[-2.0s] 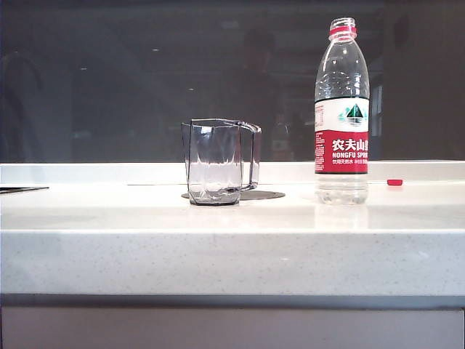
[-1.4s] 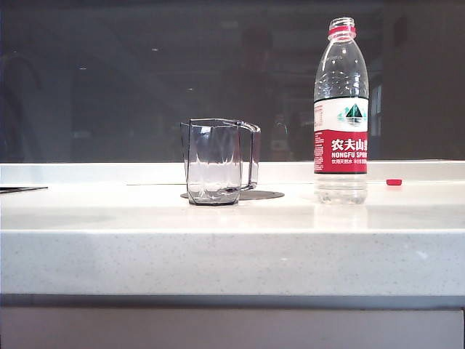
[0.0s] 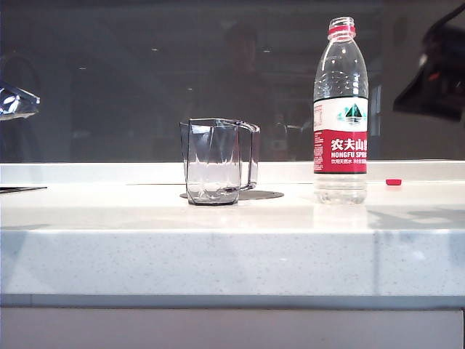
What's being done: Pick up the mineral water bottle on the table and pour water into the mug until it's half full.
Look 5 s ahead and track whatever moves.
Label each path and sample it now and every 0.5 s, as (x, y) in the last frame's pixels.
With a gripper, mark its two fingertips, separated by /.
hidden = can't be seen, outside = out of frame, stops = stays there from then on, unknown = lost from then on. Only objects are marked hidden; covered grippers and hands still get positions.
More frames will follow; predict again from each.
clear water bottle with red label: (341, 113) (341, 113) (340, 113) (340, 113) (343, 113) (337, 103) (326, 92) (310, 90) (307, 96) (309, 101) (313, 105)
robot's left gripper: (17, 99)/(17, 99) (18, 98)/(18, 98) (18, 98)/(18, 98) (18, 98)/(18, 98) (18, 98)/(18, 98) (18, 99)/(18, 99) (18, 98)/(18, 98) (4, 106)/(4, 106) stops
robot's right gripper: (400, 102)/outside (324, 137)/(387, 144) (307, 147)/(366, 154) (316, 139)/(373, 146) (317, 141)/(366, 147) (321, 141)/(362, 146) (300, 115)/(338, 101) (308, 123)/(337, 92) (313, 125)/(332, 87) (320, 127)/(332, 86) (327, 128)/(333, 86)

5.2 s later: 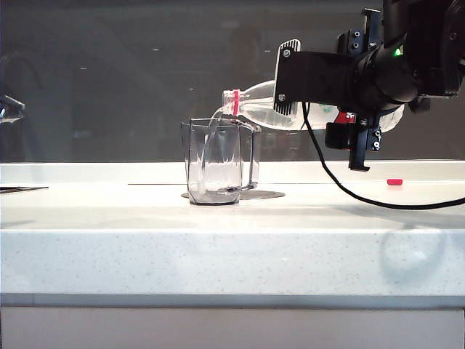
clear water bottle with red label: (315, 106) (316, 107) (315, 101) (314, 93) (318, 94) (318, 95) (318, 96) stops
robot's right gripper: (330, 128)/(335, 86) (332, 128)/(335, 86) (333, 127)/(336, 85) (329, 115)/(334, 72) (335, 115)/(339, 73) (335, 115)/(338, 73) (334, 115)/(337, 73) (334, 115)/(337, 72) (334, 114)/(337, 72) (334, 114)/(337, 72) (329, 121)/(335, 80)

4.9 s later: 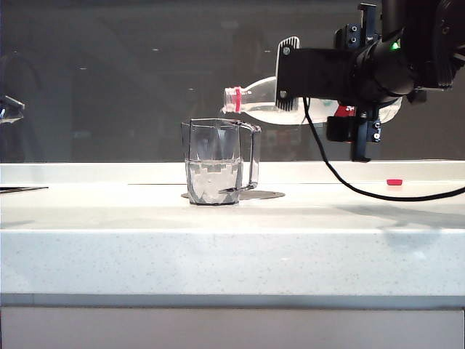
clear water bottle with red label: (314, 101) (330, 90) (348, 88) (347, 102) (345, 117) stops
robot's left gripper: (3, 106)/(3, 106) (3, 106)/(3, 106) (3, 106)/(3, 106) (3, 106)/(3, 106) (3, 106)/(3, 106) (3, 106)/(3, 106) outside outside stops
robot's right gripper: (330, 122)/(334, 80) (337, 118)/(359, 82) (339, 107)/(383, 99) (324, 140)/(366, 143) (318, 143)/(367, 147) (318, 140)/(376, 144) (331, 114)/(395, 121) (309, 15)/(376, 41) outside outside (402, 1)/(402, 1)

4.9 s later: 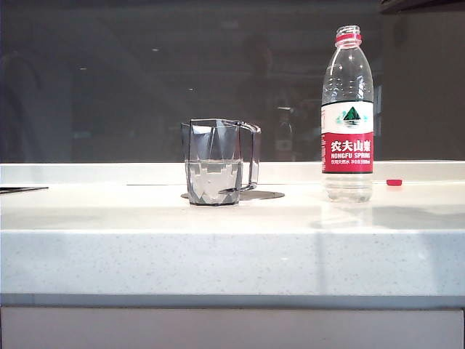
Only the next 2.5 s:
robot's right gripper: (388, 2)/(388, 2) outside outside outside stops

